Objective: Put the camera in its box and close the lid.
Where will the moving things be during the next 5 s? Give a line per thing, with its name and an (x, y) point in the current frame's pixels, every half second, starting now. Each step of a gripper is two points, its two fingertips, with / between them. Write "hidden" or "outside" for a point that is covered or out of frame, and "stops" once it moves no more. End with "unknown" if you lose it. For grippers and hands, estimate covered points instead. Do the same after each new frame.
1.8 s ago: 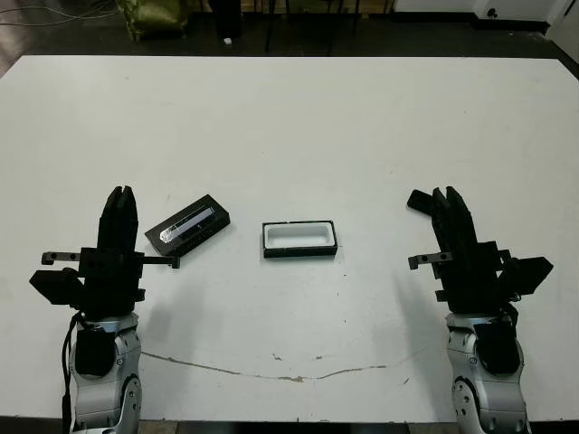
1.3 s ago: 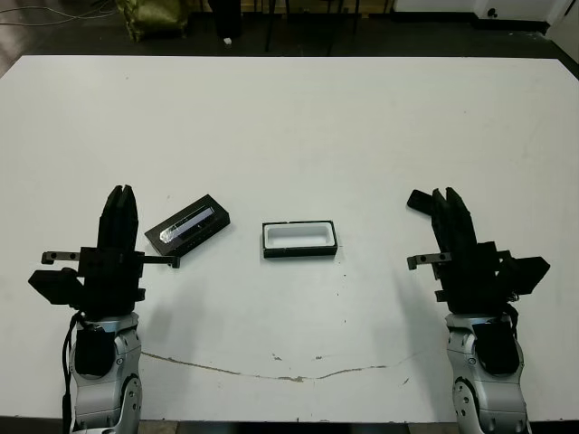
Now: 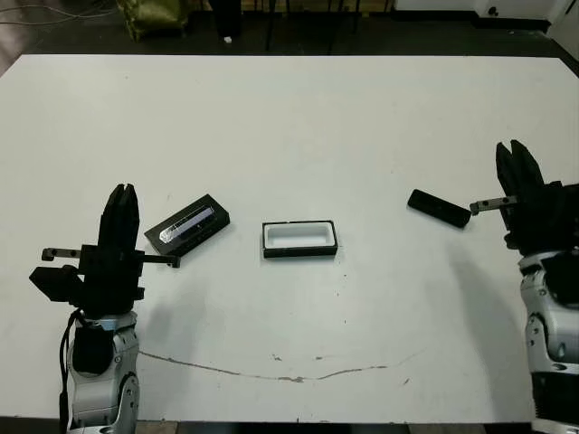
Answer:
small black camera: (440, 208) (440, 208) (440, 208) (440, 208) (440, 208) (440, 208) (440, 208) (440, 208) (438, 201) (433, 198) (398, 190)
left gripper: (120, 184)/(130, 184) (109, 165)/(119, 165) (85, 125)/(96, 125) (89, 128)/(100, 128) (94, 132)/(104, 132) (98, 136)/(108, 136) (103, 140)/(113, 140) stops
right gripper: (499, 143)/(513, 140) (496, 134)/(508, 129) (470, 146)/(480, 139) (456, 169)/(474, 150) (442, 193)/(468, 160) (428, 216)/(462, 171) (432, 222)/(457, 182) (436, 216)/(450, 195) (435, 211)/(444, 191) (430, 209)/(439, 189) (398, 203)/(403, 181)

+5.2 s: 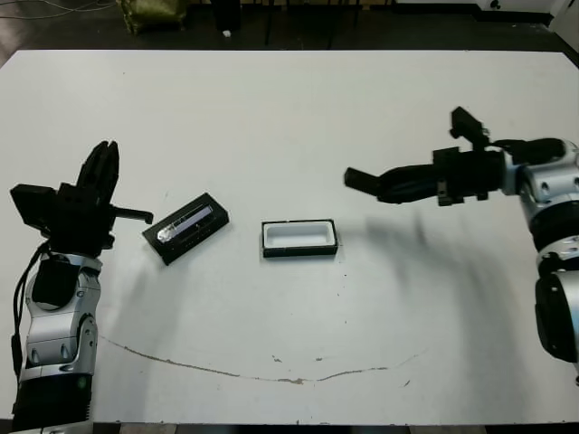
small black camera: (375, 185) (338, 188) (319, 195) (309, 210) (303, 219) (302, 216) (302, 216) (299, 212) (301, 219) (302, 224) (302, 226)
left gripper: (105, 141)/(115, 141) (111, 142)/(121, 142) (114, 143)/(124, 143) (116, 144)/(126, 145) (119, 148)/(128, 148) (120, 151)/(129, 151) (120, 153)/(129, 153) (124, 157)/(133, 157) stops
right gripper: (377, 198)/(380, 176) (343, 200)/(342, 177) (326, 207)/(323, 183) (316, 221)/(312, 197) (310, 230)/(306, 206) (307, 228)/(306, 203) (308, 228)/(307, 203) (306, 222)/(303, 196) (309, 229)/(304, 203) (311, 233)/(305, 208) (311, 235)/(305, 210)

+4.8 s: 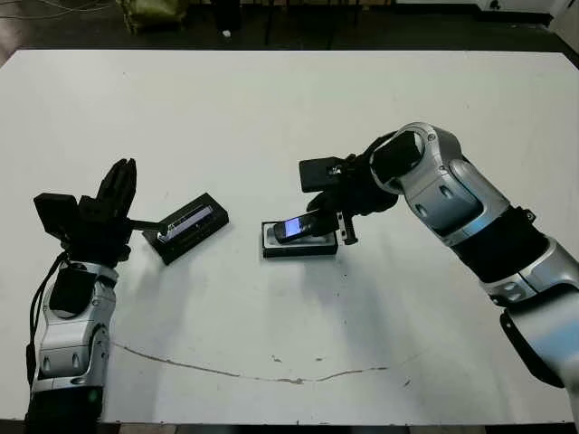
left gripper: (124, 158)/(133, 158) (124, 159)/(133, 159) (123, 161)/(132, 161) (123, 160)/(132, 160) (124, 161)/(134, 161) (126, 163)/(136, 163) (128, 164)/(138, 164) (129, 167)/(139, 167) (131, 170)/(140, 170) (129, 166)/(138, 166) (128, 162)/(137, 163)
right gripper: (311, 235)/(306, 210) (310, 236)/(304, 211) (309, 236)/(303, 211) (306, 237)/(299, 212) (305, 238)/(299, 213) (304, 239)/(298, 214) (299, 248)/(289, 222) (300, 264)/(283, 206) (298, 225)/(293, 161) (359, 157)/(374, 128) (419, 169)/(434, 159)

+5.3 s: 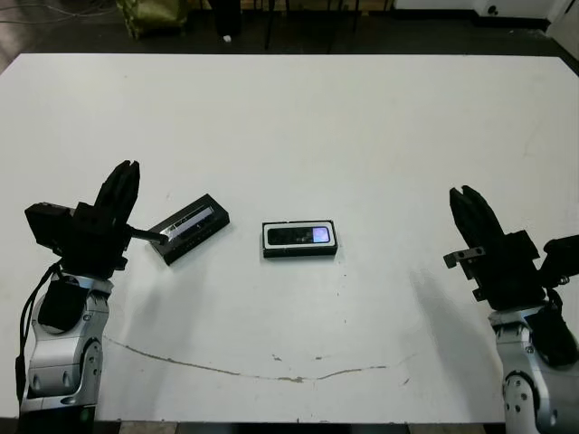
left gripper: (128, 160)/(137, 161) (134, 168)/(146, 171) (140, 175)/(174, 204) (146, 182)/(188, 225) (153, 189)/(192, 234) (152, 194)/(190, 241) (155, 200)/(191, 244) (157, 207)/(194, 251) (157, 210)/(194, 252) (157, 210)/(191, 249) (160, 213)/(189, 249)
right gripper: (452, 188)/(464, 186) (441, 191)/(453, 189) (435, 196)/(446, 194) (431, 200)/(442, 198) (430, 203)/(441, 201) (427, 204)/(438, 202) (426, 204)/(437, 202) (426, 206)/(436, 205) (424, 208)/(435, 206) stops

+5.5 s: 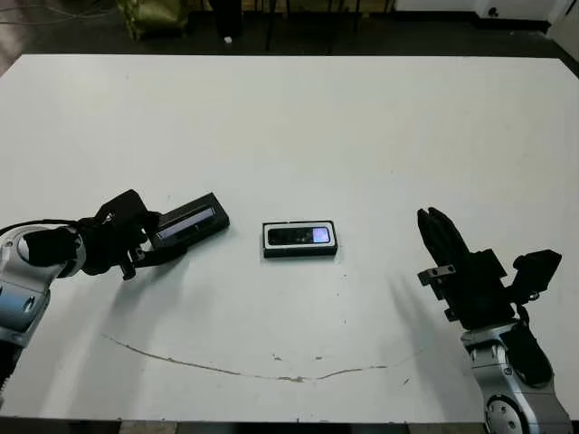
black box lid: (186, 225) (210, 214) (233, 202) (253, 195) (262, 205) (271, 216) (275, 221) (279, 224) (283, 227) (287, 228) (291, 231)
left gripper: (163, 215)/(187, 249) (186, 202)/(207, 238) (209, 189)/(227, 227) (229, 180)/(245, 220) (239, 192)/(254, 231) (249, 203)/(262, 242) (254, 208)/(267, 247) (258, 212)/(272, 250) (263, 215)/(276, 253) (267, 217)/(279, 255) (270, 217)/(282, 257)
right gripper: (420, 210)/(431, 208) (417, 215)/(427, 213) (415, 219)/(424, 218) (412, 223)/(421, 222) (411, 224)/(420, 222) (409, 224)/(418, 222) (410, 224)/(419, 222) (410, 224)/(420, 222) (412, 225)/(421, 222) (415, 223)/(424, 221) (417, 222)/(427, 220)

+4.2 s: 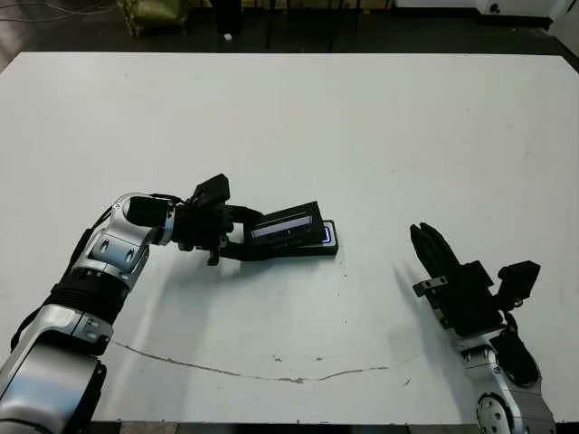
black box lid: (285, 228) (288, 229) (293, 232) (298, 233) stops
left gripper: (265, 216)/(278, 254) (268, 217)/(280, 255) (271, 217)/(283, 258) (277, 217)/(288, 258) (282, 217)/(292, 259) (284, 217)/(294, 259) (306, 214)/(316, 267) (304, 207)/(318, 262) (303, 197)/(320, 254) (308, 192)/(320, 250) (298, 167)/(325, 212)

